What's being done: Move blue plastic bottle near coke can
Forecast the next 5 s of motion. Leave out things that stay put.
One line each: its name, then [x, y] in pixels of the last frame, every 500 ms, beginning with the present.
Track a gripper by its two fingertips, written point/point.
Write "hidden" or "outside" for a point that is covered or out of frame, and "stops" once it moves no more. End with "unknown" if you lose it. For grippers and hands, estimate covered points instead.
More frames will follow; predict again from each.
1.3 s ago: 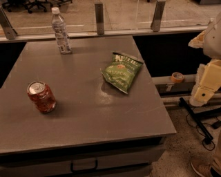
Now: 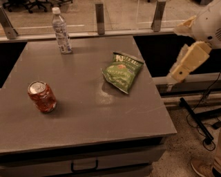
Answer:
clear plastic water bottle: [62, 32] [62, 32] [62, 32] [62, 32] [62, 32] [62, 32] [62, 32] [62, 32] [62, 32] [63, 29] [66, 27]
robot gripper: [170, 81]/[175, 30] [139, 68]/[150, 31] [123, 61]/[138, 30] [112, 60]/[130, 31] [95, 55]/[118, 30] [80, 47]/[105, 26] [65, 44]/[89, 24] [55, 42]/[79, 24] [50, 39]/[62, 27] [53, 34]/[60, 26] [57, 31]/[62, 22]

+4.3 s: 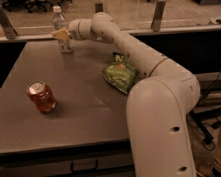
clear plastic water bottle: [62, 30] [65, 28] [68, 29] [70, 34] [70, 44] [67, 60] [65, 70] [64, 72] stops
robot gripper: [52, 35]/[59, 27] [56, 32]/[62, 23] [58, 35]/[64, 24] [60, 41]/[65, 28] [60, 52]/[66, 37] [56, 68]/[62, 52] [55, 78]/[60, 62] [52, 81]/[60, 63] [56, 87]/[69, 59] [65, 92]/[83, 54] [81, 92]/[101, 54]

